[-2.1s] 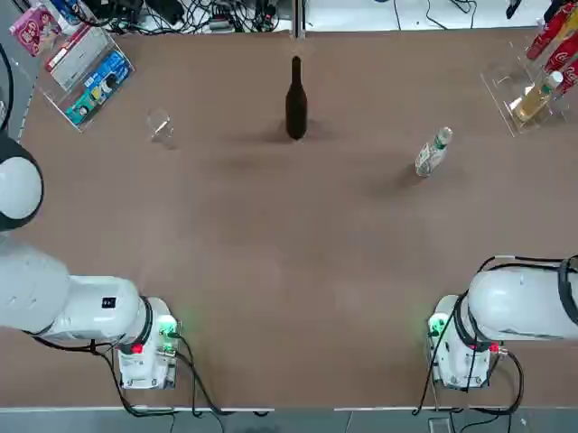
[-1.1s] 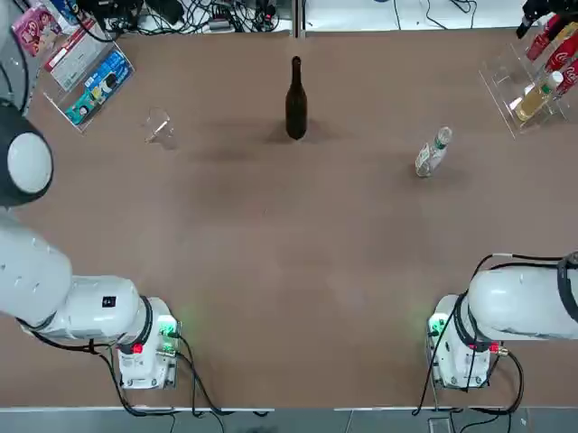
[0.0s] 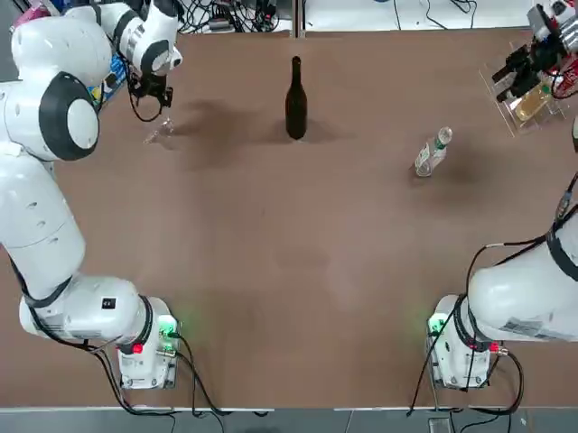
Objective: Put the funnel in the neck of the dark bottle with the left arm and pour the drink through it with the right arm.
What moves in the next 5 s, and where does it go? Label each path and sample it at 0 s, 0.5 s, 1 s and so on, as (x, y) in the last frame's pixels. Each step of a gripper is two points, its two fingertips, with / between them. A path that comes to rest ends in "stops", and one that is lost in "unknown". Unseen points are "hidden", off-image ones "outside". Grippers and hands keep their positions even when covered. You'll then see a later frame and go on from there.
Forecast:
clear funnel: (160, 128) (160, 128) (164, 121) (185, 84) (215, 30) (260, 8) (291, 12) (297, 23) (299, 32) stops
clear plastic bottle with green label: (432, 154) (432, 154) (432, 154) (432, 154) (432, 154) (432, 154) (432, 154) (431, 153) (431, 151) (431, 149) (438, 130)
left gripper: (169, 107)/(138, 101) (168, 117)/(151, 114) (171, 106)/(160, 107) (187, 71)/(178, 73) (210, 22)/(203, 26) (249, 2)/(244, 9) (280, 5)/(277, 14) (286, 14)/(282, 24) (288, 23)/(284, 33) stops
right gripper: (493, 79)/(499, 100) (474, 110)/(482, 136) (458, 131)/(466, 159) (448, 139)/(454, 167) (440, 143)/(444, 170) (433, 145)/(437, 171) (427, 144)/(431, 168) (424, 145)/(428, 165) (424, 147)/(426, 162) (424, 146)/(425, 159) (432, 127)/(432, 142)

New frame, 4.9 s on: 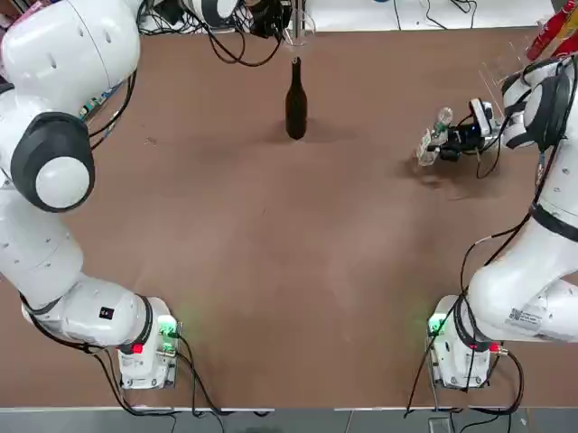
clear plastic bottle with green label: (433, 139) (454, 95) (456, 71) (450, 48) (427, 38) (406, 32) (389, 38) (371, 44) (354, 54) (340, 62) (325, 66)
left gripper: (288, 24)/(284, 35) (290, 25)/(286, 38) (283, 13)/(274, 36) (266, 2)/(252, 31) (219, 4)/(211, 32) (221, 27)/(226, 55) (245, 40)/(247, 65) (267, 49)/(267, 73) (281, 50)/(278, 76) (288, 53)/(285, 80) (292, 57)/(290, 80)
right gripper: (427, 135)/(427, 150) (449, 95)/(449, 109) (449, 70)/(449, 84) (443, 47)/(443, 59) (420, 36)/(419, 48) (397, 28)/(395, 40) (379, 34)/(377, 47) (361, 42)/(359, 54) (344, 50)/(342, 63) (331, 57)/(329, 71) (316, 62)/(314, 75)

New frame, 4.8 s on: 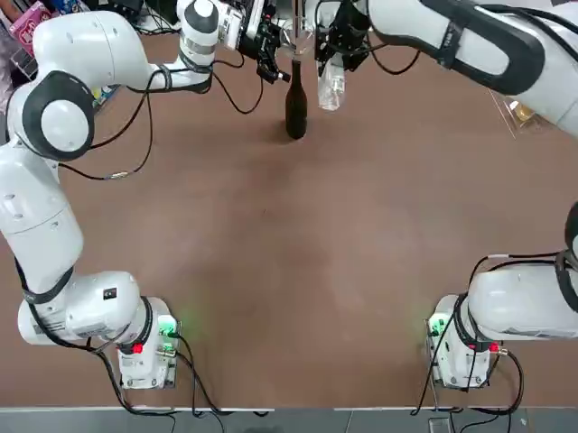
clear plastic bottle with green label: (331, 66) (316, 66) (310, 68) (307, 68) (305, 70) (303, 71) (301, 73) (299, 72) (300, 70) (311, 63) (338, 51)
left gripper: (291, 54)/(288, 81) (294, 61)/(293, 79) (296, 64)/(294, 76) (296, 64)/(294, 73) (296, 64)/(294, 72) (296, 64)/(294, 72) (296, 64)/(294, 72) (296, 63)/(294, 70) (296, 62)/(294, 69) (296, 60)/(294, 67) (290, 56)/(287, 66)
right gripper: (322, 61)/(320, 75) (307, 62)/(305, 76) (300, 63)/(298, 77) (297, 63)/(295, 77) (295, 64)/(293, 77) (293, 64)/(291, 78) (291, 65)/(288, 78) (289, 63)/(287, 77) (291, 63)/(288, 77) (302, 58)/(299, 72) (330, 47)/(328, 60)

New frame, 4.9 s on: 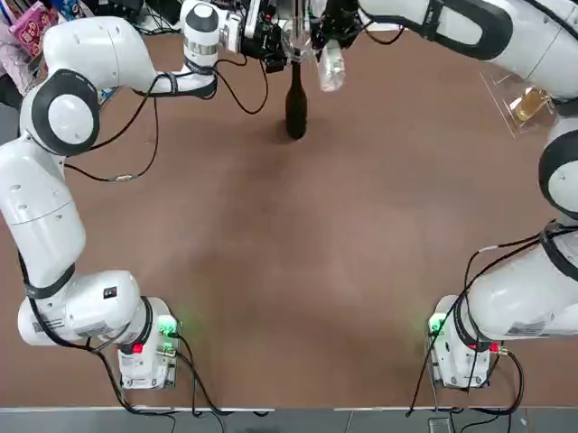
clear plastic bottle with green label: (329, 52) (377, 46) (426, 40) (461, 44) (462, 71) (444, 109) (432, 137) (428, 148) (429, 150) stops
left gripper: (296, 59)/(294, 67) (264, 45)/(261, 63) (231, 32)/(229, 59) (199, 18)/(197, 49) (163, 8)/(158, 33) (120, 3)/(112, 25) (92, 1)/(83, 18) (84, 2)/(76, 21) (85, 2)/(76, 22) (86, 1)/(77, 16) (87, 0)/(78, 11)
right gripper: (321, 48)/(318, 61) (370, 43)/(368, 56) (419, 39)/(418, 51) (455, 45)/(454, 58) (457, 71)/(457, 86) (438, 105)/(437, 120) (427, 132)/(426, 147) (423, 142)/(422, 157) (423, 143)/(423, 159) (424, 142)/(425, 162) (428, 140)/(430, 164)

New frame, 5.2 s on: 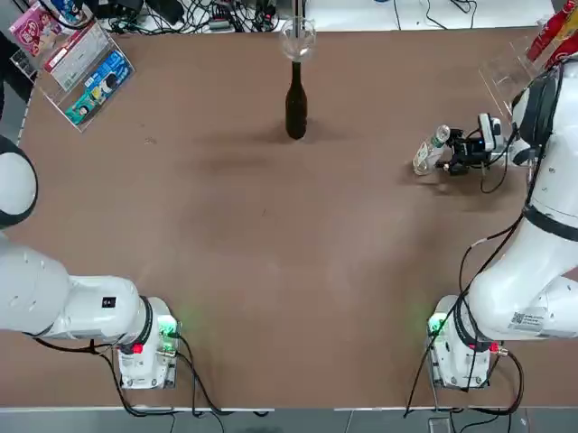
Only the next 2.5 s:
right gripper: (434, 138)/(436, 165) (455, 142)/(460, 167) (493, 108)/(497, 123) (515, 66)/(524, 71) (516, 46)/(542, 48) (516, 36)/(550, 38)

